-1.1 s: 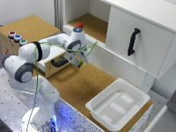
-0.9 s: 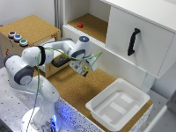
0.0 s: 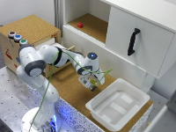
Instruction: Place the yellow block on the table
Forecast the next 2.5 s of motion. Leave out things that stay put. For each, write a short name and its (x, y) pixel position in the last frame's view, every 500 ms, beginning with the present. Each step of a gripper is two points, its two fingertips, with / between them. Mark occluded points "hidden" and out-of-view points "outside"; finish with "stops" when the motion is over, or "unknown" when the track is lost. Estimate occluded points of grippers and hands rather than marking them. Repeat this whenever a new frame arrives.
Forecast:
gripper: (96, 81)/(93, 78) (99, 82)/(96, 80) (100, 83)/(94, 78) stops

